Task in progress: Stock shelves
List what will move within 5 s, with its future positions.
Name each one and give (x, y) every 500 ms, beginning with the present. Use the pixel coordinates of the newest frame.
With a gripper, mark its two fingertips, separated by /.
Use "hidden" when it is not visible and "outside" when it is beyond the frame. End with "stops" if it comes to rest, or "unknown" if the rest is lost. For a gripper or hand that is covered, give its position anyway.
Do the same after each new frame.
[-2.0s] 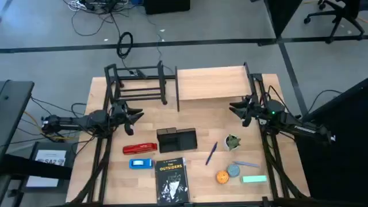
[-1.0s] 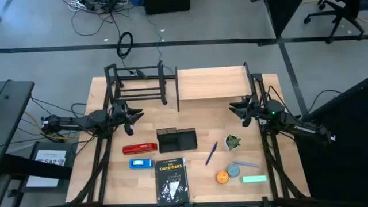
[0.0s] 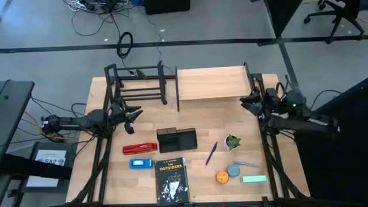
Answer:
right gripper: (239, 99)/(241, 105) (241, 127)/(242, 131) (244, 150)/(244, 154) (248, 156)/(249, 164) (244, 159)/(245, 167) (238, 162)/(240, 170) (239, 161)/(242, 171) (238, 161)/(242, 173) (231, 164)/(237, 179) (229, 166)/(234, 177) (228, 167)/(232, 176)

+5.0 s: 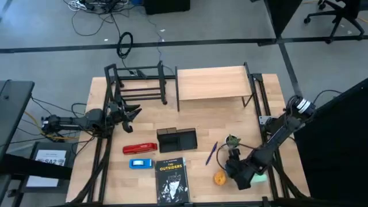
round orange container: (220, 178) (220, 178) (220, 179) (220, 179) (220, 179) (220, 179) (220, 179) hidden hidden hidden (213, 156)
right gripper: (228, 167)/(232, 176) (233, 131)/(236, 140) (237, 94)/(239, 104) (238, 81)/(240, 90) (239, 81)/(241, 91) (239, 77)/(243, 93) (221, 138)/(225, 152) (218, 157)/(222, 169) (218, 166)/(222, 176) (217, 174)/(221, 183) (212, 158)/(216, 168)

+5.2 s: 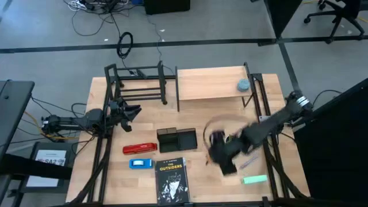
round orange container: (213, 156) (222, 74) (241, 64) (241, 70) stops
right gripper: (210, 152)/(214, 162) (222, 69)/(222, 79) (243, 60)/(237, 67) (244, 66)/(238, 73) (245, 66)/(237, 74) (239, 65)/(229, 76) (203, 89)/(202, 106) (191, 120)/(192, 133) (191, 130)/(192, 137) (193, 126)/(194, 133) (185, 122)/(187, 131)

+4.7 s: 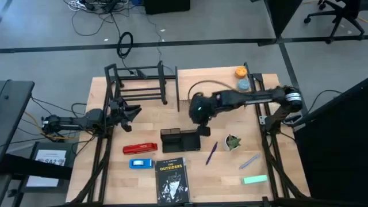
black mesh desk organizer: (181, 140) (181, 140) (181, 140) (184, 141) (186, 141) (186, 141) (187, 140) (189, 136) (191, 131) (197, 103) (202, 84)
right gripper: (194, 119)/(195, 129) (179, 124)/(182, 132) (180, 129)/(181, 133) (183, 131)/(184, 135) (190, 131)/(193, 137) (198, 134)/(202, 138) (203, 136)/(207, 138) (205, 129)/(208, 130) (207, 121)/(209, 123) (213, 93)/(216, 96) (219, 80)/(221, 82)

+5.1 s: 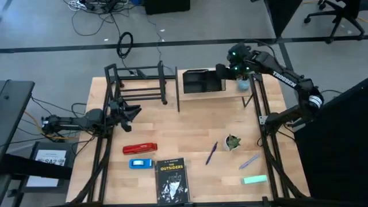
succulent in white pot: (232, 143) (232, 143) (232, 143) (232, 143) (232, 143) hidden hidden (232, 143) (231, 141) (229, 139) (227, 136)
right gripper: (220, 78)/(223, 80) (219, 78)/(221, 79) (219, 80)/(219, 84) (219, 83)/(217, 89) (219, 85)/(216, 93) (217, 122)/(221, 130) (219, 151)/(226, 159) (241, 151)/(230, 160) (239, 145)/(227, 154) (236, 140)/(225, 147) (234, 138)/(222, 146)

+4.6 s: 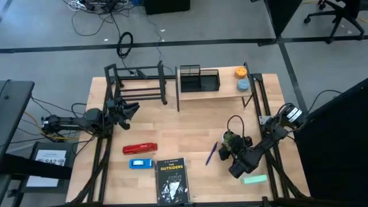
succulent in white pot: (229, 139) (226, 136) (224, 133) (222, 132) (221, 131) (209, 125) (195, 117) (188, 111) (191, 109) hidden hidden
right gripper: (235, 139)/(224, 146) (233, 137)/(222, 146) (231, 136)/(220, 145) (229, 132)/(218, 140) (226, 128)/(216, 135) (214, 121)/(204, 127) (200, 113)/(190, 120) (192, 108)/(182, 114) (195, 106)/(186, 112) (199, 105)/(186, 113) (202, 104)/(188, 113)

